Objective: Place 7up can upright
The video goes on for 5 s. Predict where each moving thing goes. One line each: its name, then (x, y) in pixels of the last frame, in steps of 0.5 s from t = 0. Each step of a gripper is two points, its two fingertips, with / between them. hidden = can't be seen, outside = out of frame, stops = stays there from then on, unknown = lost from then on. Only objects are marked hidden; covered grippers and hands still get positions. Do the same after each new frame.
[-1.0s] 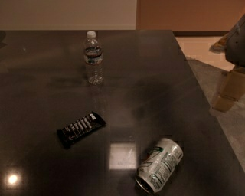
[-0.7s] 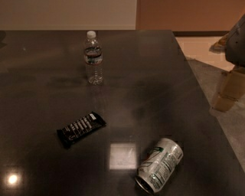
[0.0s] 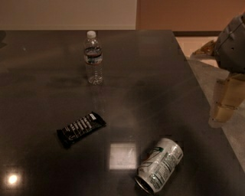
robot gripper: (191, 57)/(213, 126) (166, 68)/(204, 144) (145, 85)/(198, 166) (136, 104)/(196, 183) (131, 118)/(194, 194) (129, 130)/(194, 194) (126, 140)/(191, 194) (123, 147)/(187, 194) (121, 149)/(183, 194) (130, 161)/(167, 194) (133, 162)/(161, 194)

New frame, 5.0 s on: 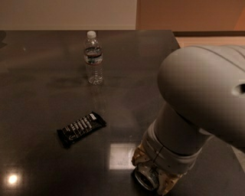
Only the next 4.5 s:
silver 7up can: (158, 164) (152, 150) (146, 133) (141, 120) (139, 114) (138, 107) (140, 103) (143, 101) (144, 100) (146, 99)
robot gripper: (133, 162)/(161, 194) (128, 146)/(153, 176) (122, 126)/(143, 155) (119, 109)/(135, 135) (120, 101)/(130, 123) (123, 92)/(129, 112) (130, 87)/(133, 106) (135, 84)/(136, 102) (137, 83)/(138, 101) (139, 83)/(140, 101)

